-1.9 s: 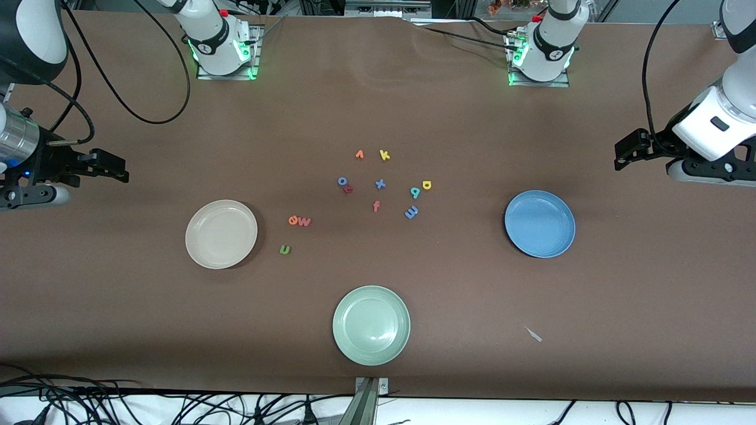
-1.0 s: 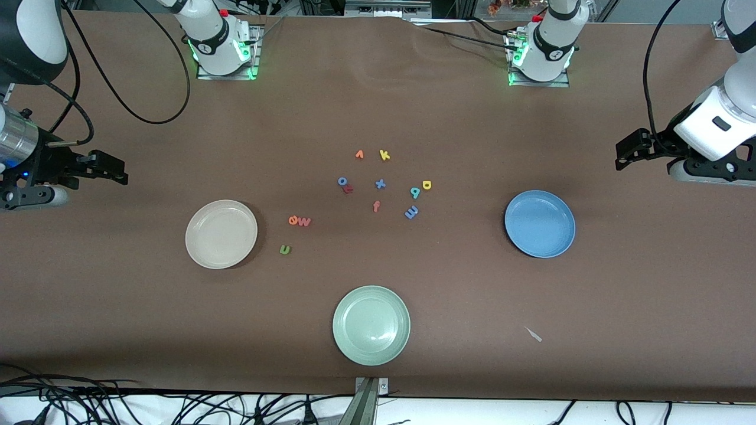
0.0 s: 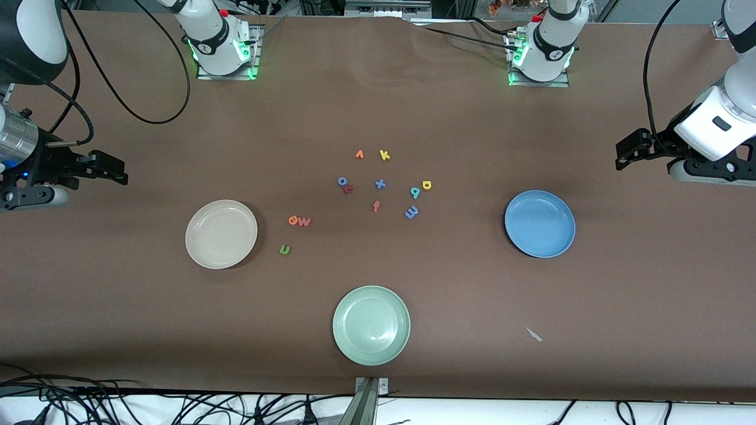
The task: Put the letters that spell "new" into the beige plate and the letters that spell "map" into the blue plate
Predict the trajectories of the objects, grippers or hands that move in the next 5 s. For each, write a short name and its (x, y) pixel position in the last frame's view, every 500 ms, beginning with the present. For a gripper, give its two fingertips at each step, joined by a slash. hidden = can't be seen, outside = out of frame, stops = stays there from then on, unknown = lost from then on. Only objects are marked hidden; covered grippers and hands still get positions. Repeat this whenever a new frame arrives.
robot's left gripper: (618, 165)/(666, 169) (618, 166)/(666, 169) (618, 166)/(666, 169) (618, 166)/(666, 169) (618, 166)/(666, 169) (618, 166)/(666, 169) (618, 166)/(666, 169) (618, 166)/(666, 169) (617, 165)/(664, 169) (606, 161)/(653, 167) (528, 176)/(566, 190)
robot's right gripper: (80, 185)/(125, 181) (80, 185)/(125, 181) (80, 185)/(125, 181) (80, 185)/(125, 181) (80, 185)/(125, 181) (81, 185)/(125, 181) (81, 185)/(125, 181) (81, 185)/(125, 181) (81, 185)/(125, 181) (79, 185)/(123, 181) (61, 184)/(106, 183)

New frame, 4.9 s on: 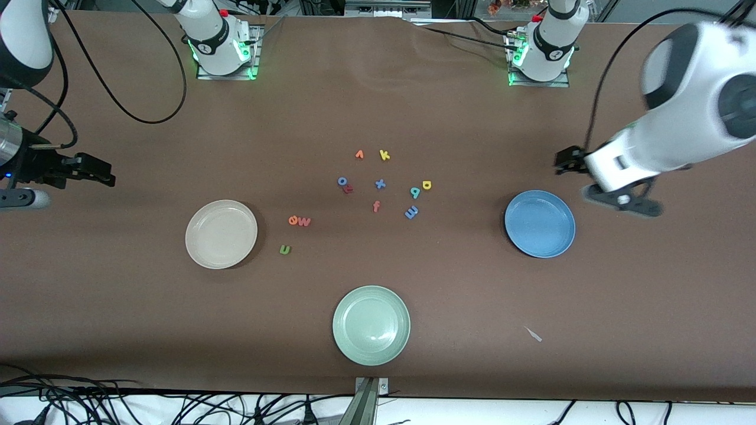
green letter n: (285, 249) (285, 249) (285, 249) (285, 249) (285, 249) hidden (285, 249) (285, 249) (285, 249) (279, 246) (217, 228)
blue letter m: (411, 212) hidden hidden hidden hidden hidden hidden hidden hidden (520, 217) (520, 217)
robot's left gripper: (558, 170)/(599, 182) (452, 193)/(483, 211) (403, 200)/(427, 220) (399, 200)/(422, 219) (402, 203)/(414, 214) (406, 204)/(413, 210) (449, 203)/(457, 210) (510, 208)/(519, 214) (522, 213)/(532, 219) (472, 198)/(501, 213) (413, 181)/(442, 190)
robot's right gripper: (67, 184)/(112, 182) (75, 192)/(119, 190) (129, 204)/(172, 200) (192, 234)/(230, 233) (246, 250)/(279, 253) (265, 247)/(294, 251) (269, 246)/(297, 251) (275, 248)/(295, 252) (285, 250)/(295, 251) (280, 246)/(289, 246) (210, 232)/(221, 232)

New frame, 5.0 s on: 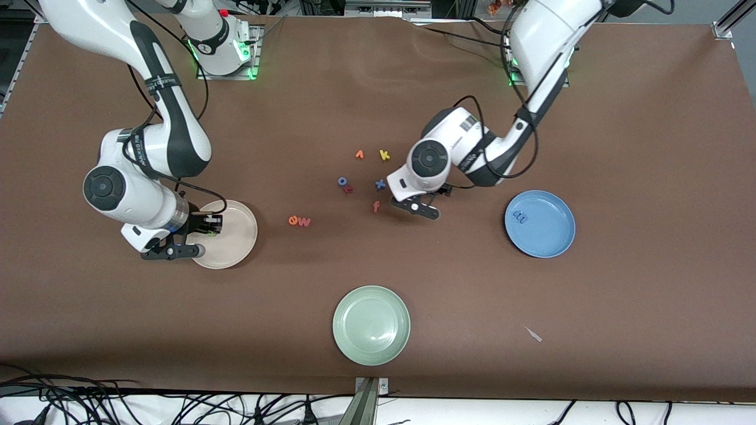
robot's left gripper: (410, 180)/(439, 190) (407, 186)/(429, 196) (411, 187)/(420, 192) (419, 190)/(427, 194) (484, 208)/(493, 214) (518, 215)/(526, 221) (516, 216)/(536, 233) (474, 208)/(501, 227) (412, 183)/(442, 191) (416, 181)/(439, 185) (421, 178)/(436, 181)
robot's right gripper: (208, 231)/(218, 231) (212, 227)/(224, 226) (217, 226)/(232, 226) (259, 217)/(274, 220) (276, 218)/(291, 223) (279, 221)/(294, 225) (282, 222)/(297, 226) stops

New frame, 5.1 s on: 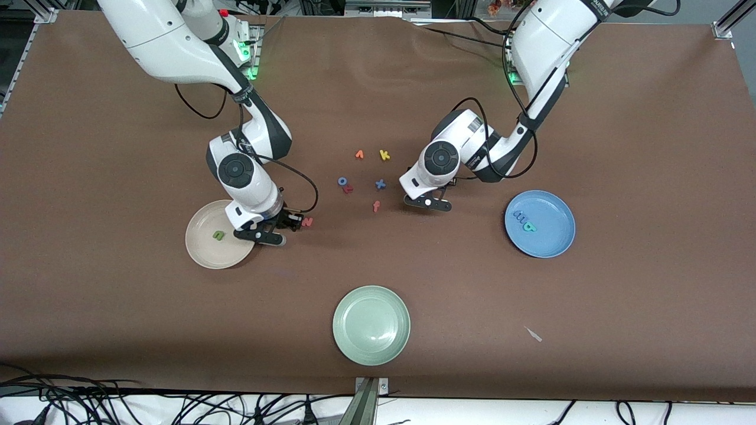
robot's left gripper: (422, 179)/(435, 181) (425, 180)/(433, 181) (452, 190)/(461, 192) (524, 202)/(532, 206) (541, 201)/(553, 208) (539, 201)/(568, 219) (555, 188)/(594, 207) (591, 176)/(636, 191) (618, 159)/(665, 168) (607, 164)/(652, 170) (605, 157)/(650, 162)
robot's right gripper: (280, 226)/(294, 229) (282, 223)/(296, 226) (289, 219)/(303, 222) (288, 219)/(303, 222) (288, 220)/(300, 222) (279, 224)/(288, 225) (223, 229)/(233, 229) (218, 225)/(235, 225) (245, 220)/(266, 223) (291, 217)/(311, 223) (301, 218)/(322, 223)

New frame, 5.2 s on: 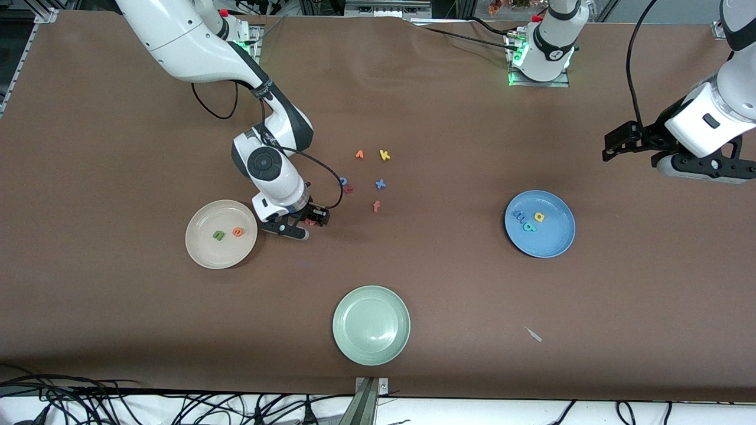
red letter w: (311, 221) (309, 221) (296, 225) (241, 229) (236, 222) (230, 215) stops
robot's right gripper: (302, 218)/(322, 223) (304, 219)/(319, 223) (294, 223)/(307, 226) (227, 228)/(242, 229) (221, 215)/(235, 216) (216, 212)/(235, 213) (187, 214)/(221, 215) (152, 191)/(192, 192) (84, 173)/(127, 172) (80, 173)/(124, 172) (76, 173)/(120, 172)

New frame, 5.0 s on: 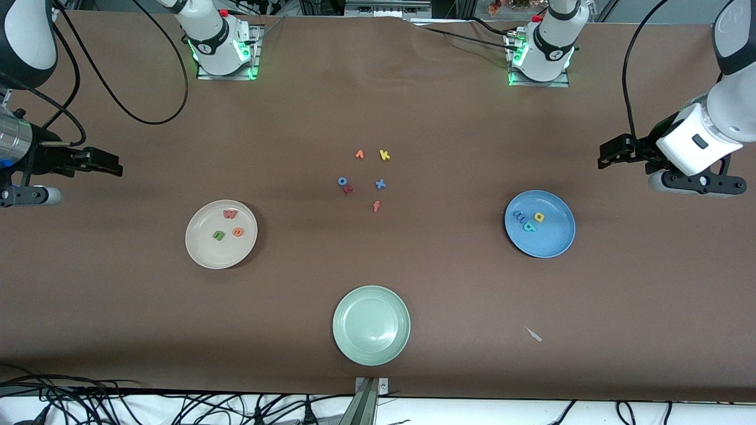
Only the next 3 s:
robot's right gripper: (76, 173)/(120, 172) (76, 173)/(119, 173) (66, 176)/(110, 176) (67, 179)/(111, 179) stops

